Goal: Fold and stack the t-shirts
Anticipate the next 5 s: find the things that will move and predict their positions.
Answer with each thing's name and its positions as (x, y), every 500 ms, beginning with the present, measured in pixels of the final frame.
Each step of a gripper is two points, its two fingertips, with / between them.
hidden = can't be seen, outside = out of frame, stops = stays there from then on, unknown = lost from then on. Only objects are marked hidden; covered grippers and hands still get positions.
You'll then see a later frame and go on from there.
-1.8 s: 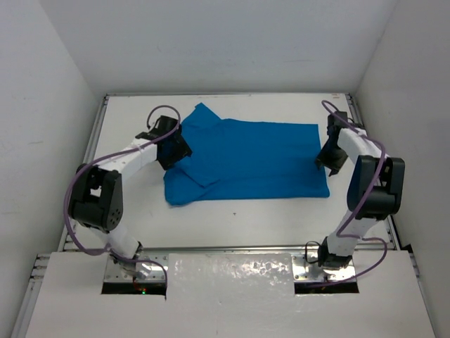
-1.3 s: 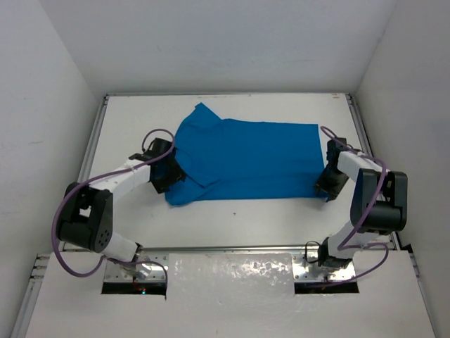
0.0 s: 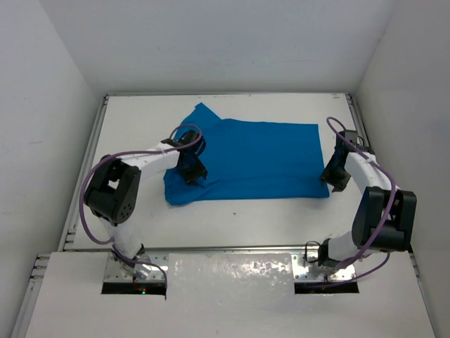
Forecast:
robot's left gripper: (197, 184)/(204, 179) (202, 184)/(204, 183) (206, 169)/(207, 168) (202, 168)/(217, 161) (170, 179)/(185, 171) (174, 183)/(189, 176) (173, 175)/(185, 171) (180, 171)/(182, 170) (180, 166)/(181, 165) (176, 167)/(179, 166) (168, 156)/(180, 152)
robot's right gripper: (324, 186)/(333, 190) (324, 186)/(333, 190) (325, 185)/(333, 190) (325, 184)/(333, 189) (319, 195)/(329, 200) (319, 195)/(329, 201) (320, 193)/(329, 199) (319, 192)/(329, 198) (322, 193)/(326, 195) (327, 193)/(328, 193) (328, 192)/(329, 193)

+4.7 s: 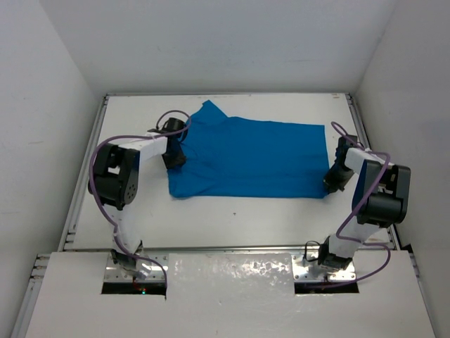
robot's left gripper: (173, 168)/(179, 165) (173, 152)/(182, 150) (179, 173)/(185, 172) (177, 185)/(184, 184) (179, 184)/(181, 184) (176, 178)/(177, 177) (171, 175)/(183, 172) (182, 162)/(191, 161) (176, 159)/(189, 157) (172, 172)/(185, 170) (169, 175)/(179, 173)
robot's right gripper: (328, 192)/(328, 193) (328, 192)/(329, 193) (328, 192)/(329, 193) (328, 192)/(329, 193) (328, 192)/(329, 193) (330, 193)/(330, 194) (330, 194)/(332, 195) (329, 190)/(332, 191) (326, 180)/(337, 185) (322, 183)/(332, 189) (323, 193)/(333, 199)

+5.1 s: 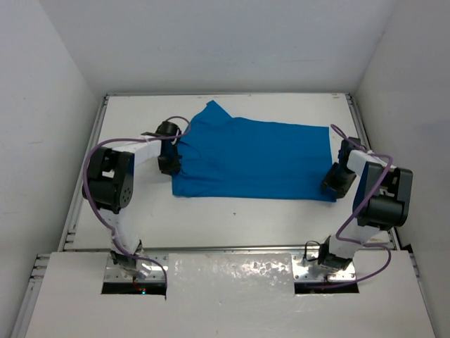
blue t-shirt: (252, 157) (252, 157) (250, 167) (247, 178) stops
robot's left gripper: (172, 174)/(177, 173) (174, 174)/(175, 174) (167, 189)/(169, 188) (161, 201)/(165, 200) (157, 164)/(171, 160) (181, 125)/(193, 123) (190, 126)/(200, 125) (189, 127)/(201, 126) (194, 129)/(205, 128) (204, 130)/(205, 130) (205, 132)/(206, 132)
robot's right gripper: (324, 193)/(333, 198) (329, 196)/(329, 196) (329, 203)/(329, 203) (328, 218)/(329, 218) (334, 181)/(345, 187) (320, 159)/(330, 165) (315, 159)/(325, 165) (318, 163)/(328, 169) stops

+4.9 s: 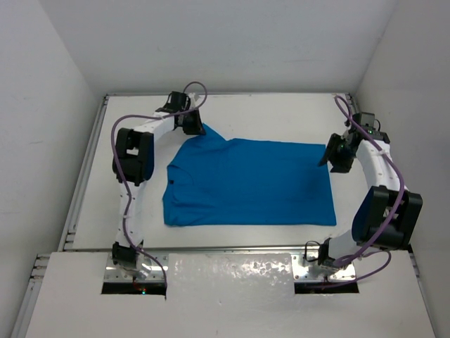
blue t-shirt: (247, 181) (247, 181) (247, 182) (247, 182) (247, 182) (247, 182) (247, 185) (248, 188) (248, 194) stops
robot's left gripper: (205, 134)/(206, 133) (204, 135)/(205, 135) (204, 136)/(205, 136) (203, 140)/(205, 140) (203, 141)/(204, 141) (203, 139)/(204, 139) (195, 140)/(196, 140) (185, 148)/(186, 148) (182, 162)/(183, 162) (182, 184)/(185, 184) (177, 174)/(186, 173)
robot's right gripper: (320, 165)/(330, 170) (318, 162)/(329, 168) (320, 146)/(331, 152) (321, 145)/(331, 149) (319, 142)/(328, 146) (323, 144)/(323, 145) (330, 140)/(330, 140) (331, 157)/(331, 157) (332, 170)/(333, 170) (333, 177)/(335, 178) (332, 176)/(340, 178)

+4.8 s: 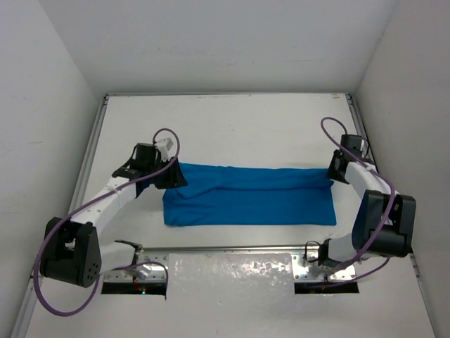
blue t-shirt: (248, 196) (248, 196) (248, 196) (248, 196) (248, 196) (248, 196) (248, 195) (250, 189) (251, 182) stops
robot's left gripper: (178, 184)/(187, 183) (179, 176)/(188, 175) (186, 181)/(188, 181) (182, 177)/(184, 177) (170, 191)/(181, 189) (171, 164)/(182, 163) (177, 160)/(182, 160) (179, 150)/(181, 150) (171, 144)/(185, 141) (176, 160)/(185, 158) (182, 182)/(193, 180)
robot's right gripper: (332, 177)/(340, 179) (327, 170)/(335, 173) (324, 182)/(330, 184) (327, 187)/(328, 188) (326, 195)/(327, 196) (324, 175)/(332, 178) (321, 170)/(329, 173) (326, 165)/(327, 165) (324, 159)/(331, 162) (305, 148)/(313, 151) (272, 163)/(280, 164)

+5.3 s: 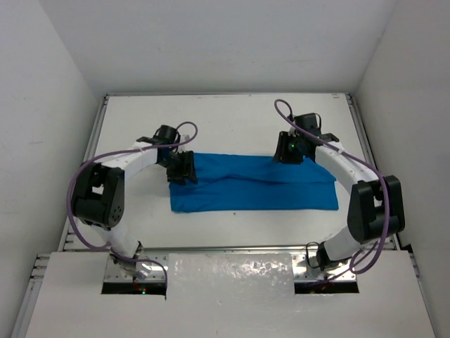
robot's left gripper: (187, 184)/(197, 182) (190, 179)/(198, 178) (192, 181)/(194, 181) (196, 150)/(204, 148) (183, 155)/(194, 154) (189, 156)/(200, 155) (194, 153)/(206, 154) (183, 166)/(193, 168) (191, 168)/(193, 168) (187, 162)/(195, 163) (188, 165)/(193, 166)

